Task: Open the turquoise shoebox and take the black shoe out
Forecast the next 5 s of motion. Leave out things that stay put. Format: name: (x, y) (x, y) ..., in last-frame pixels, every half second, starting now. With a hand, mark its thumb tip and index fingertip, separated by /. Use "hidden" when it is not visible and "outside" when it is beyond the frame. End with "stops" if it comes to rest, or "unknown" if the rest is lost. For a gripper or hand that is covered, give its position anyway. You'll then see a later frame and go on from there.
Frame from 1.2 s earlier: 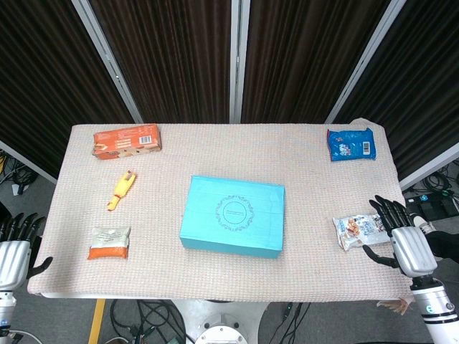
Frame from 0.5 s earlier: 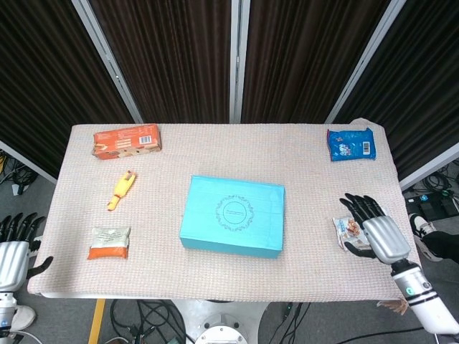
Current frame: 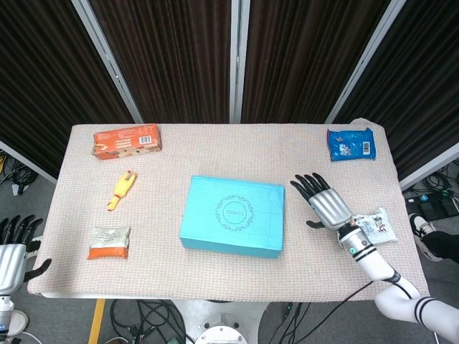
turquoise shoebox: (232, 216) (232, 216) (228, 216) (224, 216) (226, 208) (229, 191) (228, 178) (229, 184) stops
black shoe: hidden hidden hidden hidden hidden (228, 200) (228, 200) (229, 200) (230, 200) (233, 200) (247, 181)
left robot hand: (50, 260)/(42, 219) (50, 260)/(41, 219) (50, 260)/(42, 219) (50, 260)/(42, 219) (48, 261)/(40, 220) (46, 263)/(36, 222) (44, 264)/(34, 223) (46, 263)/(37, 223) (44, 265)/(34, 225) (44, 264)/(34, 225) (47, 262)/(37, 223)
right robot hand: (307, 222)/(290, 182) (286, 218)/(270, 182) (279, 215)/(264, 189) (279, 209)/(263, 188) (283, 193)/(271, 175) (276, 169)/(282, 157) (263, 153)/(277, 137) (257, 191)/(247, 142) (230, 217)/(207, 189) (219, 214)/(205, 196) (239, 194)/(227, 169)

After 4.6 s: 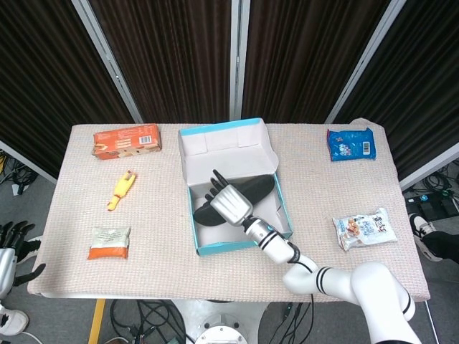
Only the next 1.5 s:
black shoe: (234, 200) (250, 177) (319, 174) (326, 179)
right robot hand: (219, 214)/(206, 196) (244, 189)/(233, 162) (315, 176)/(309, 153) (318, 177)/(313, 158)

